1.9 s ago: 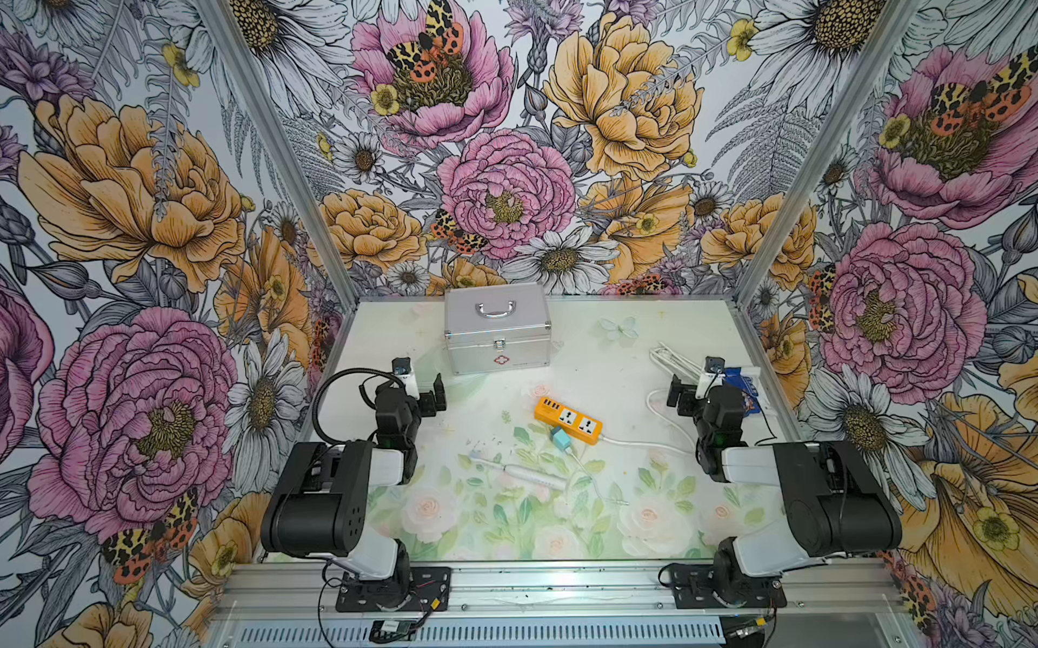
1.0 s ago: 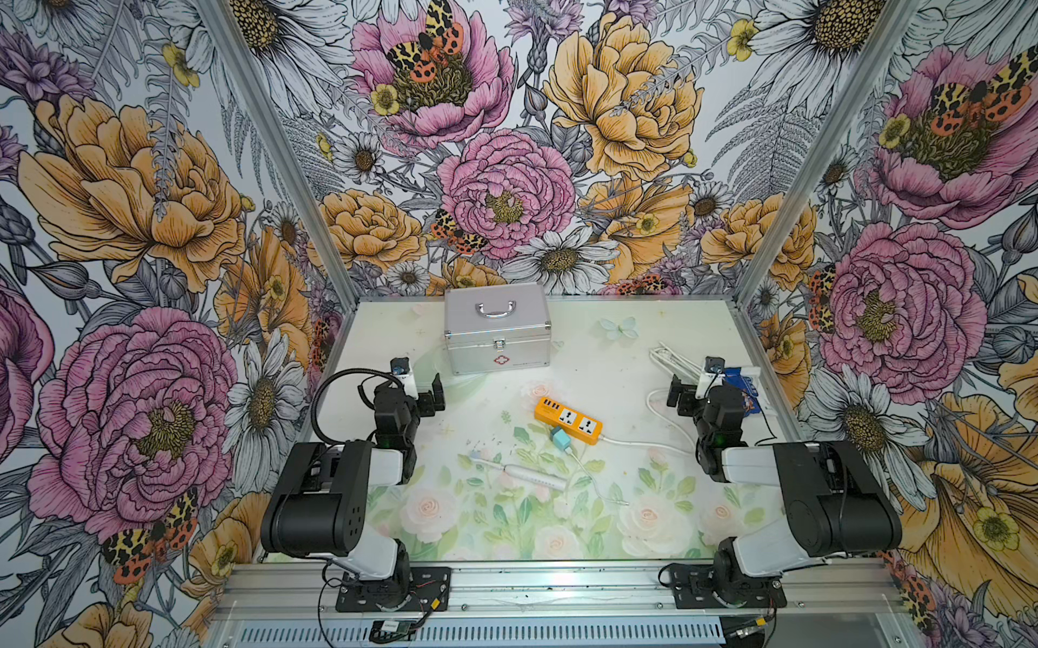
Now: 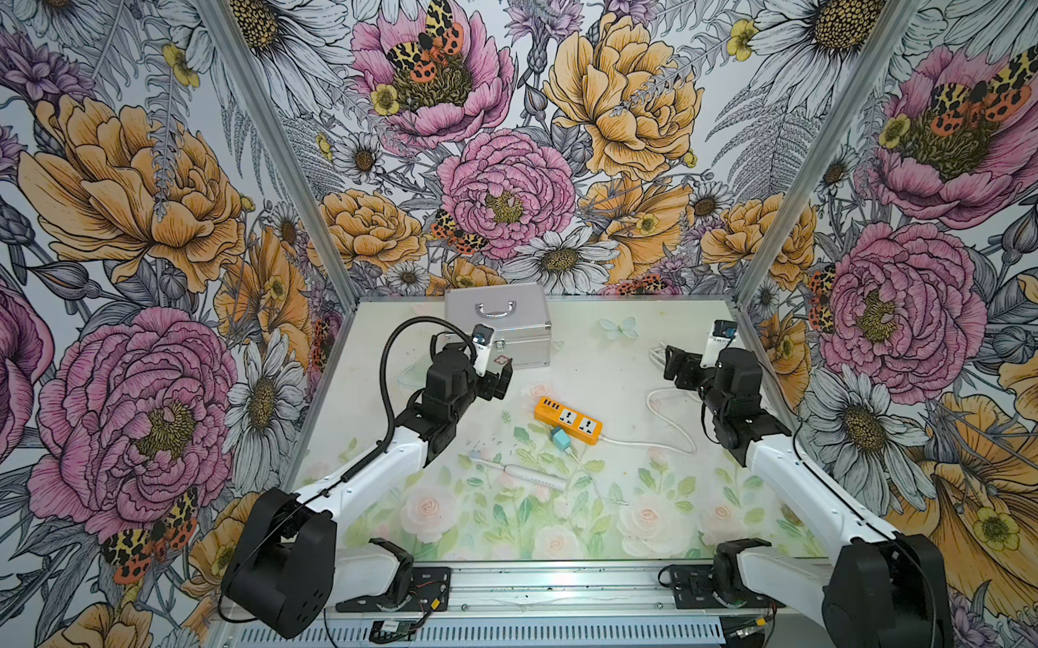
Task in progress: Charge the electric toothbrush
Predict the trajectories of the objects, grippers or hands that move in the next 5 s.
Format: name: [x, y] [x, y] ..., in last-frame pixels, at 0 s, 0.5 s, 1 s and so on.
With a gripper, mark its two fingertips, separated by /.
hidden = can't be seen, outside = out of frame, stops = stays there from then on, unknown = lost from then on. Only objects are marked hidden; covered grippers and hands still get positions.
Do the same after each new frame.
teal charger plug: [561, 439] [561, 439] [561, 439] hidden hidden hidden [574, 389] [592, 384] [600, 376] [607, 379] [609, 381]
left gripper: [490, 355]/[513, 361] [540, 412]/[548, 433] [555, 428]/[556, 451] [559, 431]/[556, 453] [561, 434]/[555, 455] [560, 436]/[555, 450] [567, 390]/[572, 402] [586, 379]/[595, 392] [595, 373]/[606, 385] [600, 376]/[610, 389] [602, 377]/[612, 392]
right gripper: [667, 347]/[689, 352] [632, 392]/[646, 409] [626, 401]/[639, 419] [626, 403]/[638, 421] [626, 403]/[637, 421] [626, 403]/[637, 421] [627, 382]/[646, 413] [620, 379]/[643, 411] [608, 387]/[629, 412] [604, 383]/[622, 407] [602, 381]/[617, 402]

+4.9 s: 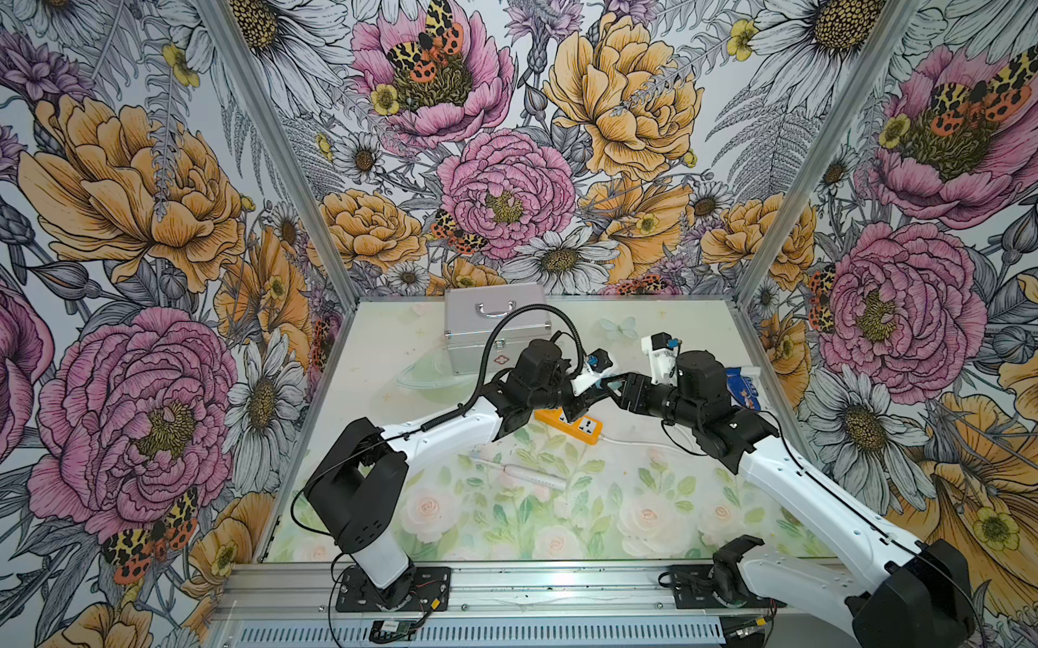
teal charger plug: [608, 381] [611, 383] [600, 394] hidden hidden [572, 417] [570, 418] hidden hidden hidden hidden
left gripper: [602, 377]/[611, 390] [602, 377]/[613, 394] [556, 375]/[574, 389] [511, 355]/[535, 361] [504, 353]/[528, 358] [504, 357]/[529, 362] stops
right gripper: [602, 381]/[618, 403] [603, 381]/[615, 397] [594, 390]/[603, 404] [585, 411]/[592, 426] [576, 414]/[582, 429] [567, 412]/[574, 428] [565, 412]/[574, 428] [563, 411]/[572, 428] [556, 411]/[565, 428] [549, 411]/[559, 428] [546, 411]/[556, 428]

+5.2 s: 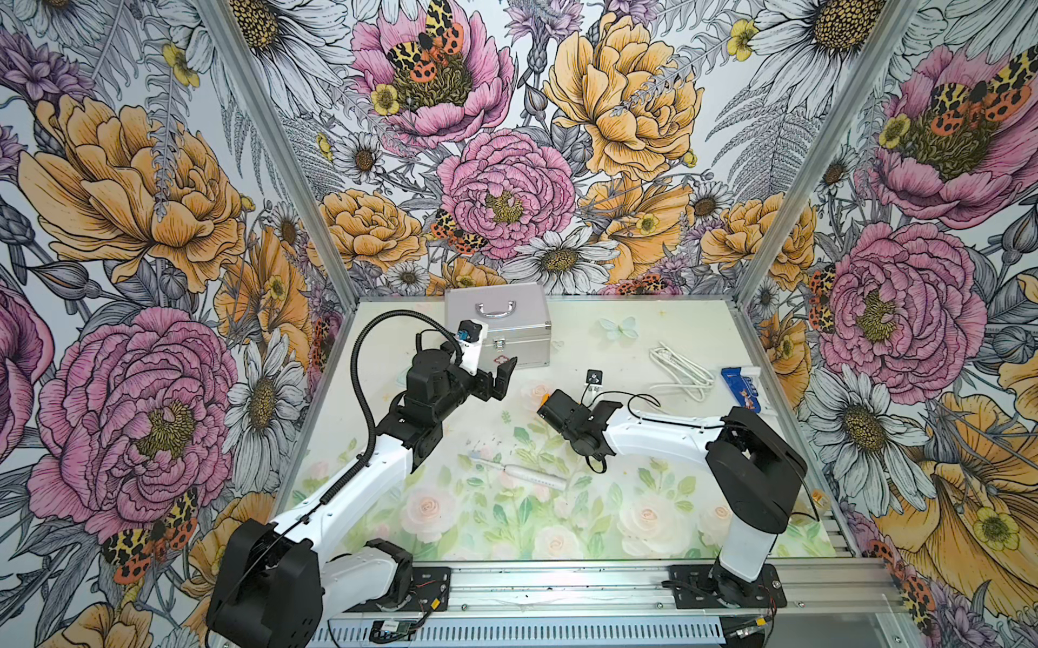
left gripper: [491, 355]/[517, 358] [504, 358]/[530, 362] [580, 406]/[602, 420] [619, 443]/[634, 459] [627, 439]/[639, 454] [633, 426]/[643, 438] [632, 418]/[642, 427] [632, 413]/[643, 420] [633, 410]/[644, 417] [633, 415]/[644, 423] [622, 413]/[636, 422]
right gripper: [545, 410]/[556, 428] [589, 428]/[594, 456] [664, 413]/[672, 431] [683, 401]/[691, 416] [687, 400]/[695, 414] [692, 399]/[700, 414] [695, 400]/[703, 415] [695, 402]/[703, 417] [694, 405]/[702, 420] [694, 405]/[702, 420] [677, 407]/[687, 422]

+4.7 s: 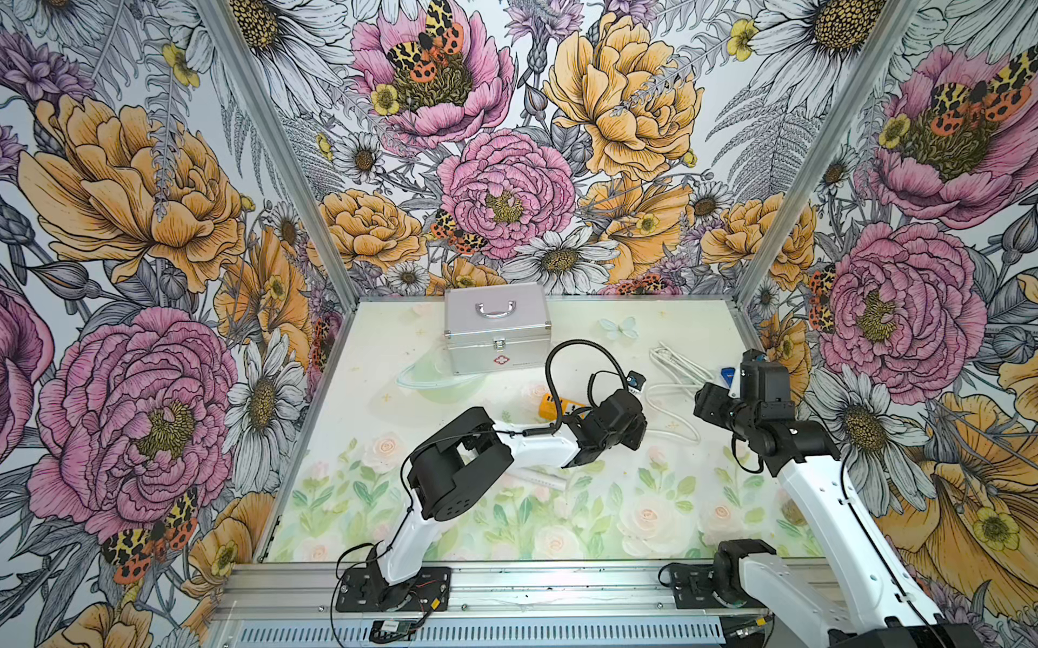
left gripper: [633, 416]/[644, 424] [616, 411]/[633, 420] [600, 407]/[621, 416] [605, 413]/[618, 434] [618, 421]/[625, 444] [626, 428]/[629, 449] [631, 423]/[633, 441] [629, 426]/[631, 444] [629, 426]/[631, 444] [621, 417]/[624, 434] [612, 409]/[617, 423]
right gripper: [694, 405]/[702, 420] [669, 408]/[679, 424] [644, 411]/[655, 428] [670, 402]/[676, 420] [685, 394]/[690, 411] [691, 392]/[696, 410] [697, 390]/[702, 408] [699, 390]/[704, 408] [701, 390]/[705, 408] [678, 396]/[688, 415] [656, 401]/[670, 421]

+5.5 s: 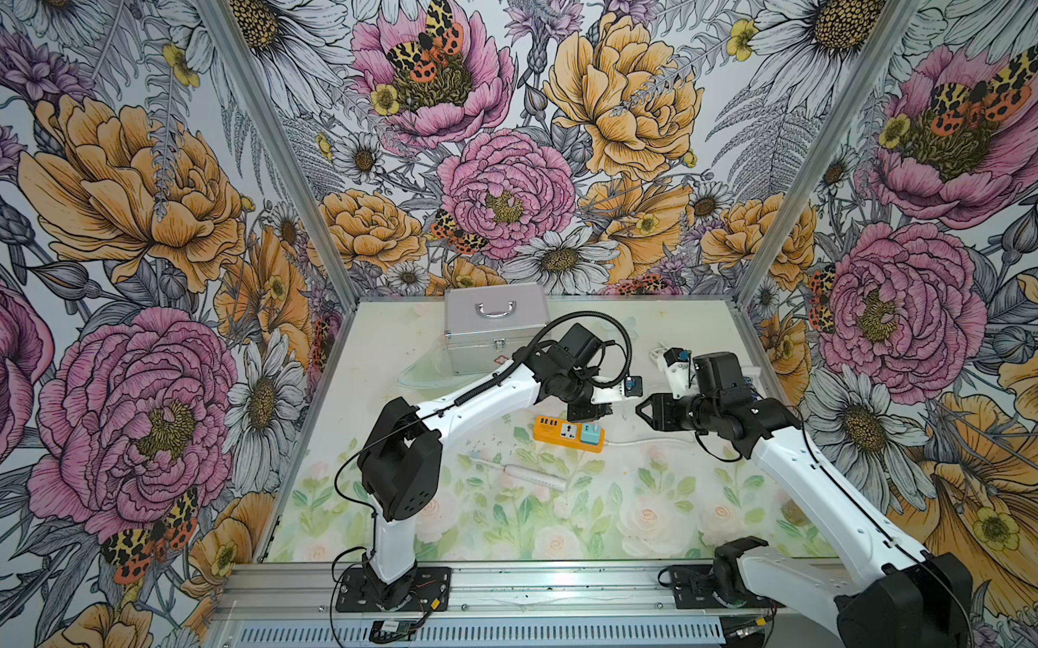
left gripper: [603, 400]/[610, 413] [603, 397]/[611, 411] [604, 397]/[614, 415] [605, 399]/[615, 422] [596, 391]/[610, 412] [590, 388]/[611, 405] [589, 386]/[610, 402] [589, 386]/[610, 402] [589, 386]/[610, 402] [584, 399]/[602, 417] [573, 433]/[582, 455]
right gripper: [634, 407]/[652, 428] [627, 416]/[643, 440] [642, 413]/[652, 443] [653, 418]/[659, 448] [634, 440]/[646, 465] [624, 436]/[635, 462] [620, 432]/[630, 460] [619, 430]/[627, 458] stops

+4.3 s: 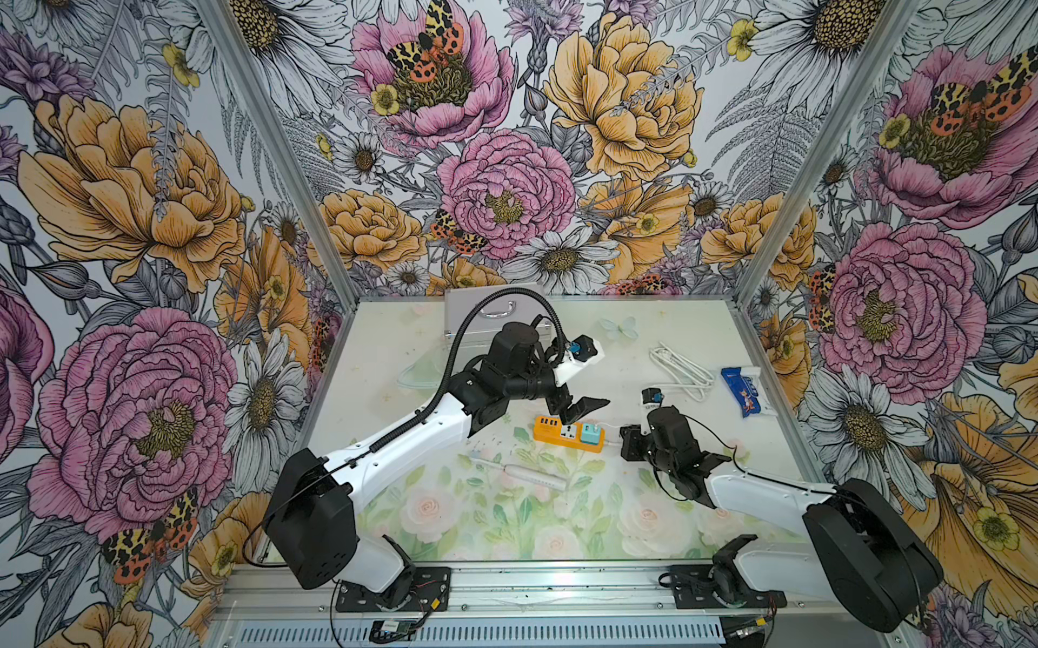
white electric toothbrush: [522, 473] [522, 473] [522, 473] [522, 473] [522, 473] [522, 473] [522, 473] [522, 473] [522, 471] [526, 465] [533, 455]
left gripper: [589, 386]/[610, 402] [578, 419]/[590, 440] [567, 453]/[570, 478] [560, 472]/[558, 495] [555, 474]/[551, 496] [554, 469]/[552, 490] [553, 460]/[553, 481] [553, 470]/[551, 491] [550, 465]/[550, 483] [552, 462]/[552, 479] [557, 455]/[558, 470]
right gripper: [620, 429]/[624, 457] [619, 427]/[624, 452] [618, 425]/[623, 448] [625, 420]/[630, 442] [629, 417]/[635, 438] [629, 417]/[637, 439] [628, 420]/[639, 442] stops

